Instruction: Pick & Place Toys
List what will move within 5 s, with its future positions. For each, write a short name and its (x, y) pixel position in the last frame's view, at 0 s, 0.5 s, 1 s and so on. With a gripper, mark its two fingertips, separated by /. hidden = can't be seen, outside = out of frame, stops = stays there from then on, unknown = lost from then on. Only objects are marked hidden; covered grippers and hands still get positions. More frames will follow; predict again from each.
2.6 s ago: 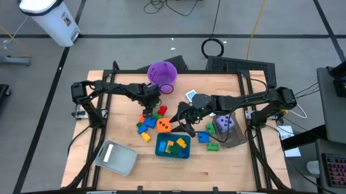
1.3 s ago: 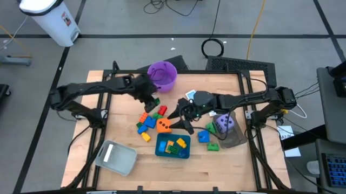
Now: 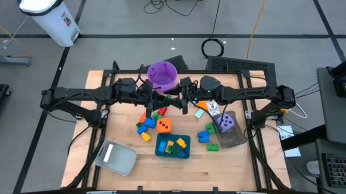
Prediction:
green toy block: (168, 99) (169, 98) (170, 96) (172, 99) (176, 116) (181, 133) (180, 144) (175, 147) (178, 147) (183, 147) (183, 147)
robot's left gripper: (169, 99)/(170, 103) (170, 98)/(170, 102) (170, 97)/(170, 101) (170, 95)/(170, 100) (163, 90)/(160, 96) (155, 111)/(154, 115) (150, 127)/(150, 132) (143, 130)/(143, 137) (137, 123)/(141, 129) (137, 111)/(144, 115) (139, 110)/(149, 116)
robot's right gripper: (164, 100)/(164, 93) (164, 100)/(164, 95) (164, 99)/(164, 95) (169, 93)/(168, 89) (182, 100)/(182, 95) (184, 137)/(183, 132) (176, 148)/(176, 143) (176, 150)/(177, 146) (168, 149)/(170, 143) (161, 146)/(159, 140) (170, 134)/(169, 127)

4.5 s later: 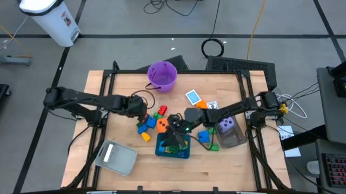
long red-orange brick: (144, 117) (144, 117) (144, 117) (144, 117) (143, 117) (146, 112) (150, 103) (158, 103) (163, 107) (162, 108) (160, 108)
robot's left gripper: (137, 111)/(144, 115) (139, 110)/(149, 116) (139, 112)/(147, 117) (140, 113)/(147, 117) (140, 116)/(146, 120) (141, 114)/(145, 116) (149, 102)/(152, 103) (160, 98)/(160, 101) (167, 104)/(167, 107) (166, 107)/(166, 111) (162, 103)/(161, 107)
robot's right gripper: (161, 146)/(159, 140) (170, 134)/(169, 127) (171, 133)/(170, 126) (171, 132)/(170, 125) (171, 133)/(170, 126) (171, 134)/(170, 126) (168, 129)/(167, 122) (165, 117)/(165, 110) stops

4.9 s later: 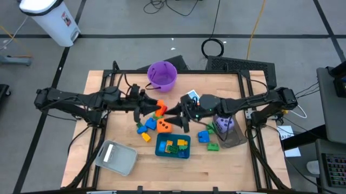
long red-orange brick: (159, 108) (163, 107) (163, 105) (164, 103) (166, 103) (169, 103) (169, 104) (169, 105) (174, 124) (178, 142) (179, 146)
robot's left gripper: (162, 104)/(161, 107) (166, 103)/(166, 106) (167, 102)/(166, 106) (162, 93)/(162, 97) (165, 95)/(165, 98) (171, 99)/(171, 102) (172, 101)/(171, 105) (172, 95)/(169, 102) (150, 80)/(140, 89) (142, 86)/(128, 97) (149, 111)/(135, 120)
robot's right gripper: (164, 117)/(165, 111) (164, 114)/(164, 108) (164, 114)/(165, 108) (164, 115)/(165, 109) (164, 113)/(165, 107) (164, 112)/(165, 106) (164, 110)/(164, 105) (164, 112)/(164, 108) (174, 137)/(174, 133) (177, 147)/(179, 143) (176, 152)/(179, 146)

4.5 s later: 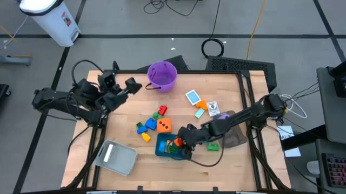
long red-orange brick: (178, 142) (179, 146) (179, 149) (180, 153) stops
orange rounded toy block: (201, 105) hidden hidden hidden hidden (201, 105) (201, 105) (201, 105) (202, 106) (198, 103) (190, 98)
robot's left gripper: (142, 86)/(128, 97) (149, 111)/(135, 120) (151, 124)/(142, 136) (152, 127)/(147, 139) (156, 116)/(154, 127) (157, 110)/(156, 121) (157, 110)/(156, 120) (157, 110)/(156, 121) (157, 111)/(156, 121) (157, 109)/(157, 119) (163, 107)/(164, 114)
robot's right gripper: (177, 147)/(179, 143) (176, 152)/(179, 146) (157, 141)/(159, 137) (170, 126)/(172, 121) (199, 103)/(205, 99) (200, 105)/(204, 100) (199, 103)/(205, 98) (201, 107)/(207, 101) (198, 109)/(204, 104) (198, 106)/(202, 104) (189, 102)/(191, 99)

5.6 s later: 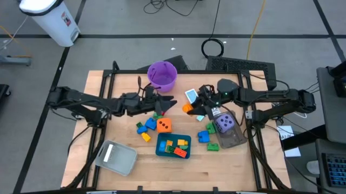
orange rounded toy block: (188, 108) (187, 96) (189, 95) (191, 97) (193, 96) (193, 96) (175, 96) (168, 111) (168, 137) stops
robot's left gripper: (174, 97)/(177, 101) (179, 98)/(182, 98) (181, 91)/(187, 90) (191, 95)/(197, 93) (192, 96)/(196, 95) (192, 96)/(195, 95) (178, 86)/(181, 87) (163, 117)/(165, 119) (167, 135)/(171, 138) (168, 135)/(171, 138) (162, 132)/(164, 137)
robot's right gripper: (187, 112)/(186, 109) (185, 100)/(185, 96) (187, 98)/(188, 93) (189, 100)/(190, 95) (190, 100)/(191, 95) (191, 103)/(193, 95) (200, 96)/(203, 88) (203, 100)/(206, 92) (201, 108)/(203, 101) stops

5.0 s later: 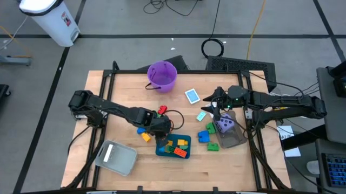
robot's left gripper: (162, 132)/(164, 137) (163, 132)/(164, 137) (163, 130)/(165, 137) (163, 121)/(166, 127) (154, 113)/(157, 120) (153, 97)/(155, 103) (145, 86)/(147, 92) (143, 89)/(146, 95) (149, 89)/(151, 95) stops
robot's right gripper: (201, 108)/(203, 100) (201, 107)/(203, 99) (201, 107)/(203, 99) (201, 107)/(203, 100) (200, 108)/(201, 102) (188, 99)/(192, 94) (184, 86)/(191, 82) (186, 90)/(194, 85) (188, 89)/(196, 83) (186, 92)/(195, 85) (185, 90)/(194, 85)

